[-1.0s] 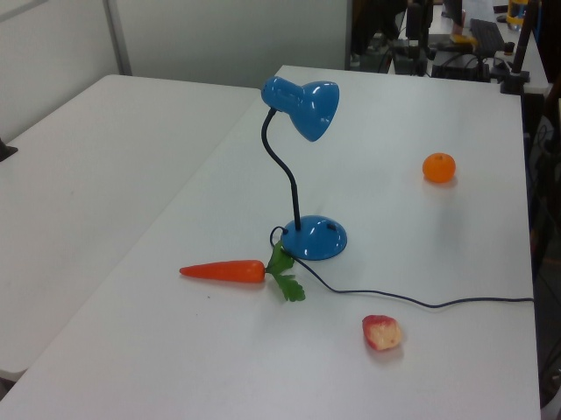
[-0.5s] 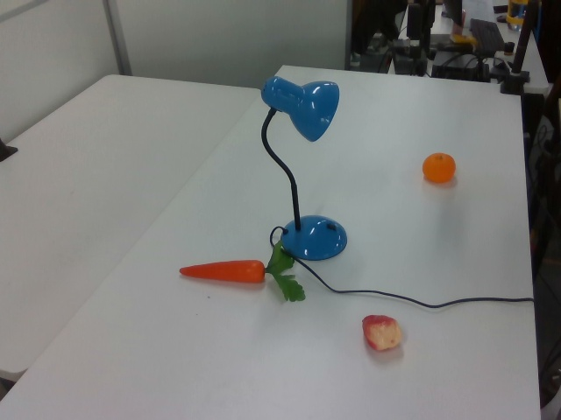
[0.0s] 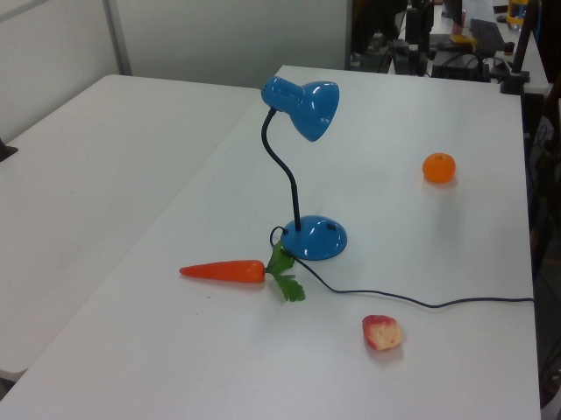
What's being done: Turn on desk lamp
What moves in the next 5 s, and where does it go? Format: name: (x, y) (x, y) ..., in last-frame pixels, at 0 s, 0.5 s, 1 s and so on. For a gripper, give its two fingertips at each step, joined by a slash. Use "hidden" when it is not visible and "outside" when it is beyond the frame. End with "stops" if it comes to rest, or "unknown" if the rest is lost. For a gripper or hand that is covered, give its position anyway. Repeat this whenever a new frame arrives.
gripper: (423, 53)/(414, 63) (416, 73)/(411, 78) (415, 101)/(415, 101) (404, 135)/(404, 135) (377, 162)/(377, 162) (357, 193)/(357, 193) (341, 205)/(341, 205) (333, 212)/(333, 212) (328, 221)/(328, 221) stops

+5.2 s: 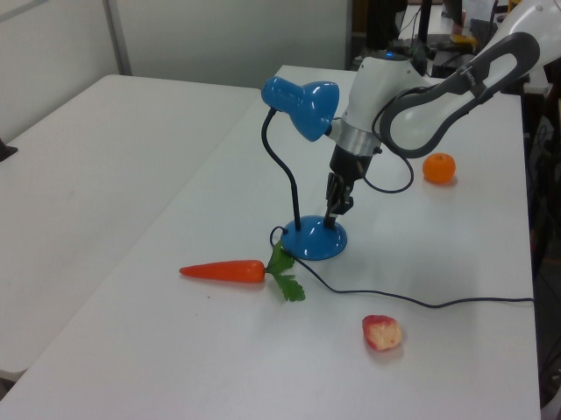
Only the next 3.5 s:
gripper: (328, 225)/(328, 225) (326, 226)/(326, 226) (324, 223)/(324, 223) (330, 200)/(330, 200) (344, 187)/(344, 187) (359, 167)/(360, 168) (388, 123)/(388, 126) (400, 91)/(395, 109)

